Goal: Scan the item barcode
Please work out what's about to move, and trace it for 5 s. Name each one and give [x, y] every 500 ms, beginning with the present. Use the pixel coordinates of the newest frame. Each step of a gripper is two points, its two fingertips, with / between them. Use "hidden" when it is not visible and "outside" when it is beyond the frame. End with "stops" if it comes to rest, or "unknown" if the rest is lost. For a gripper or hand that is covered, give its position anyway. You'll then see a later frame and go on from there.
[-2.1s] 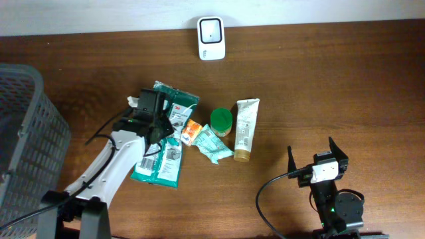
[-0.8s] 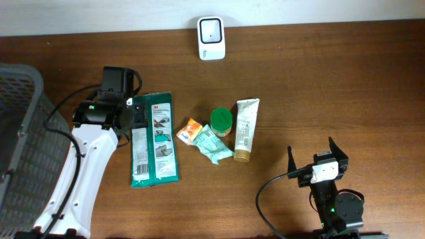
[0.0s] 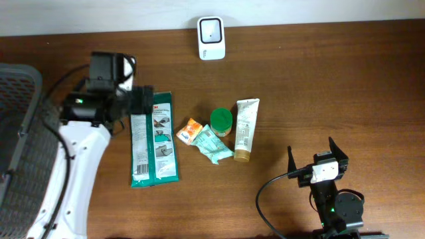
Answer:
white tube with gold cap: [246, 129] [246, 129] [246, 129] [246, 129] [246, 129] [246, 130] [250, 131] [263, 122] [264, 119] [267, 118] [276, 110]
robot's left gripper: [108, 96]/[146, 97] [73, 72]/[113, 76] stops
robot's right gripper: [290, 148]/[325, 139] [290, 148]/[325, 139] [290, 148]/[325, 139] [276, 156]/[307, 139] [258, 133]/[272, 123] [223, 151]/[223, 151] [244, 153]/[245, 153] [278, 129]/[280, 129] [263, 124]/[279, 132] [246, 121]/[260, 131] [269, 129]/[270, 129]

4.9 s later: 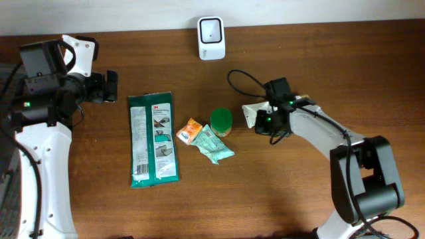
white tube with gold cap: [276, 110] [276, 110] [266, 115] [260, 127] [257, 133] [261, 127] [268, 113] [271, 101] [273, 100] [272, 94] hidden
robot's right gripper: [263, 128]/[263, 128] [256, 121]/[265, 127] [264, 107]/[268, 111] [259, 143]/[260, 143] [256, 144]/[260, 143] [259, 145]/[259, 145] [267, 124]/[267, 124] [268, 111]/[268, 111] [271, 114]/[271, 114] [269, 111]/[270, 111] [245, 36]/[246, 36]

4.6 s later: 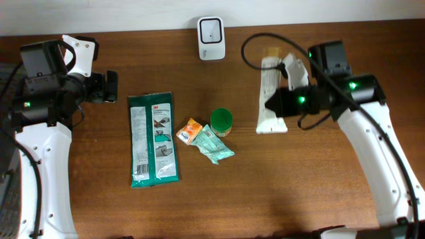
white tube with gold cap: [272, 92] hidden hidden hidden hidden [321, 120] [326, 123] stops
jar with green lid: [221, 122] [221, 122] [221, 122] [221, 122] [221, 122] [221, 122] [221, 122] [221, 122] [222, 122] [213, 117] [213, 100]
robot's right gripper: [269, 105]/[269, 105] [241, 26]/[241, 26] [236, 34]/[236, 33] [253, 33]/[253, 33] [316, 115]/[316, 115] [308, 122]/[322, 125] [223, 96]/[253, 94] [207, 121]/[232, 111] [210, 124]/[231, 112] [213, 124]/[228, 116] [217, 90]/[224, 89]

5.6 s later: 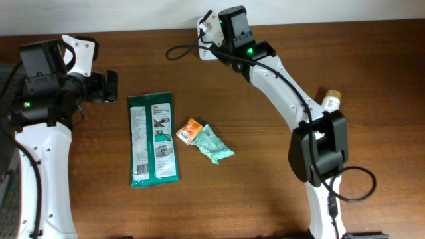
white tube with gold cap: [326, 123] [326, 123] [334, 125] [343, 126] [351, 127] [357, 129] stops
jar with green lid: hidden [216, 13] [255, 48] [293, 83] [331, 118] [338, 116] stops
robot's right gripper: [218, 42]/[227, 30] [216, 26]/[217, 13] [222, 31]/[227, 18] [254, 86]/[266, 80] [325, 112]/[338, 116] [323, 110]/[353, 120] [253, 91]/[283, 92] [242, 100]/[272, 97] [239, 78]/[271, 75] [239, 77]/[270, 74] [218, 128]/[236, 123]

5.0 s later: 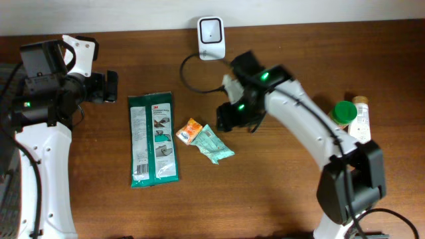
mint green packet: [212, 144] [214, 145] [216, 146] [226, 133] [238, 117] [240, 79] [227, 9] [226, 17] [273, 90] [304, 117] [316, 127]
robot's right gripper: [218, 128]/[236, 123] [212, 159]/[218, 159] [225, 134]/[246, 135] [225, 142]/[225, 142] [258, 104]/[258, 104] [242, 60]/[242, 60] [223, 4]/[223, 4] [224, 16]/[225, 16] [283, 79]/[283, 79] [327, 115]/[336, 118] [227, 96]/[233, 94]

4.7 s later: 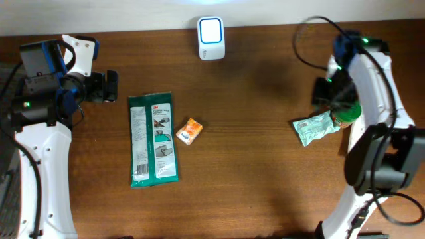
small orange packet: [189, 131] [189, 131] [198, 136] [204, 139] [200, 132] [208, 107] [240, 61] [224, 72] hidden hidden hidden
robot's right gripper: [311, 106]/[328, 109] [188, 111]/[194, 109] [193, 129]/[202, 126] [211, 137]/[218, 134] [214, 145]/[214, 145] [201, 113]/[201, 113] [245, 72]/[245, 72] [234, 80]/[234, 80] [222, 13]/[222, 13] [221, 26]/[221, 26] [220, 54]/[220, 54]

